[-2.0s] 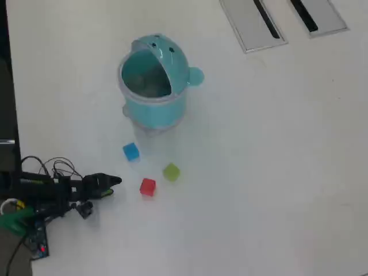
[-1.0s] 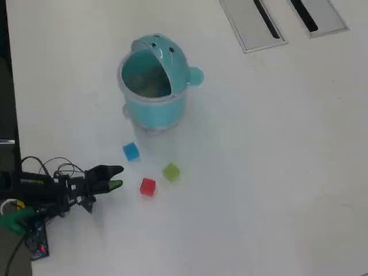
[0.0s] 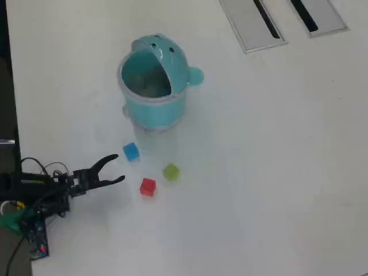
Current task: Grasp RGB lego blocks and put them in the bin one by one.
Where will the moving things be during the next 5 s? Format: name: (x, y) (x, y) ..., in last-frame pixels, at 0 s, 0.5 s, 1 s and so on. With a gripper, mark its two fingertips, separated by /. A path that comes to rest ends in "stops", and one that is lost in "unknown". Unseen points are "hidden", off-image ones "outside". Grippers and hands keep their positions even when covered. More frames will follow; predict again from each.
red block: (148, 187) (148, 187) (148, 187) (148, 187) (149, 188) (149, 188) (155, 188) (153, 173) (144, 151) (133, 127) (129, 105)
gripper: (120, 157)/(124, 171) (124, 157)/(127, 170) (135, 163)/(137, 176) (143, 171)/(145, 184) (148, 181)/(150, 193) (151, 182)/(153, 194) (158, 184)/(159, 192) (159, 168)/(160, 177) (150, 144)/(153, 153) (134, 123)/(140, 131) (127, 96)/(134, 103)

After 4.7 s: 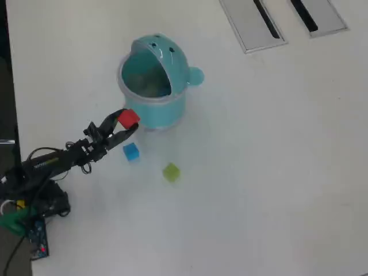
red block: (128, 118) (129, 97) (132, 79) (136, 69) hidden hidden hidden hidden hidden hidden hidden
gripper: (130, 110)/(136, 118) (129, 88)/(136, 95) (132, 71)/(139, 76) (135, 62)/(143, 68) (131, 64)/(142, 70) (131, 76)/(142, 84) (138, 114)/(146, 125) (152, 149)/(158, 161) (155, 158)/(160, 170) (160, 164)/(164, 175) (174, 171)/(178, 183)

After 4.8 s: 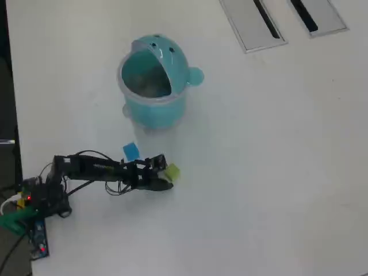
green block: (172, 172) (177, 175) (177, 167) (172, 152) (154, 121) (141, 92) (137, 77) hidden hidden hidden hidden
gripper: (168, 169)/(172, 181) (179, 170)/(183, 182) (186, 166)/(188, 174) (183, 147)/(185, 156) (162, 109)/(167, 118) (136, 71)/(143, 78) (138, 64)/(145, 70) (139, 64)/(147, 69) (137, 61)/(145, 67) (119, 84)/(129, 91) (114, 119)/(123, 128)

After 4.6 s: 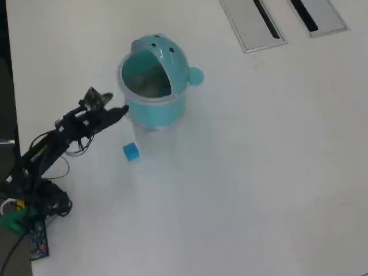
blue block: (131, 151) (131, 151) (131, 151) (131, 151) (131, 151) (132, 151) (134, 151) (133, 143) (130, 128) (123, 103) (114, 76)
gripper: (117, 94)/(126, 102) (114, 127)/(123, 137) (120, 139)/(128, 149) (119, 142)/(127, 152) (123, 144)/(131, 154) (126, 146)/(134, 155) (133, 146)/(139, 155) (136, 143)/(140, 150) (132, 128)/(137, 135) (120, 83)/(127, 90) (110, 62)/(119, 68)

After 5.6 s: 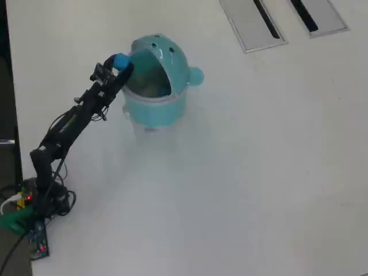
blue block: (122, 62) (139, 64) hidden hidden hidden hidden hidden hidden hidden hidden hidden
gripper: (121, 55)/(129, 60) (141, 56)/(149, 62) (137, 58)/(147, 66) (130, 74)/(140, 82) (117, 83)/(126, 94) (108, 97)/(117, 109) (116, 115)/(125, 128) (114, 128)/(123, 140) (112, 141)/(120, 152) (111, 149)/(118, 159) (115, 157)/(121, 165)

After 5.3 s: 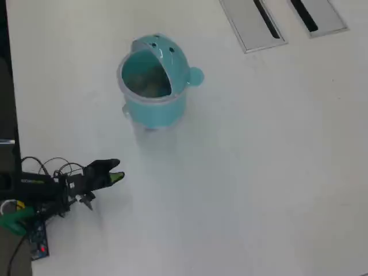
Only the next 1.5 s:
gripper: (121, 162)/(123, 171) (124, 172)/(120, 181) (121, 178)/(114, 186) (120, 178)/(114, 186)

